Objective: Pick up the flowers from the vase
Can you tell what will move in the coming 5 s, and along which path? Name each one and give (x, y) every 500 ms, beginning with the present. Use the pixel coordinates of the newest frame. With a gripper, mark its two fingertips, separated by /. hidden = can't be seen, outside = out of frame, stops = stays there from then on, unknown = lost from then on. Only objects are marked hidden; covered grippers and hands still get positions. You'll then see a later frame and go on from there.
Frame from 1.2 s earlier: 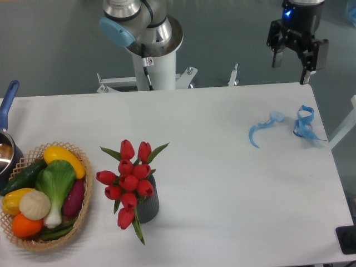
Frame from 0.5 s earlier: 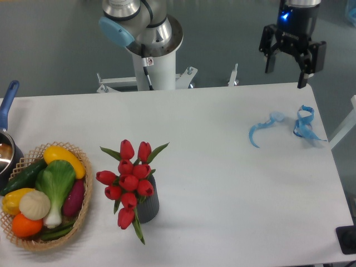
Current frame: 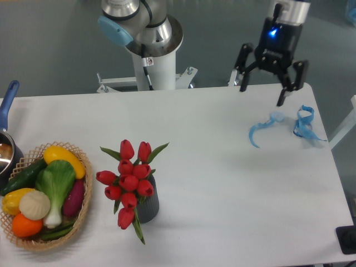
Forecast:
red tulip bouquet: (130, 182) (130, 182) (130, 182) (130, 182) (130, 182) (130, 182) (130, 182) (129, 183) (129, 183) (133, 178) (154, 152)
gripper: (279, 103)/(245, 90) (228, 141)/(194, 122) (187, 158)/(158, 135) (165, 162)/(143, 137) (165, 172)/(142, 147) (163, 181)/(138, 155) (154, 192)/(131, 166) (146, 198)/(124, 171) (135, 195)/(125, 182) (137, 193)/(128, 182) (134, 173)/(122, 162)

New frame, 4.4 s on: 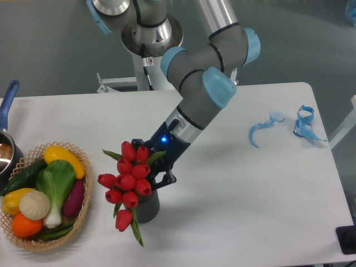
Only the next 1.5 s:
red tulip bouquet: (128, 184) (150, 158) (171, 132) (187, 112)
gripper: (135, 193)/(126, 182) (134, 178)/(123, 167) (132, 158)/(118, 147) (206, 134)/(188, 124)

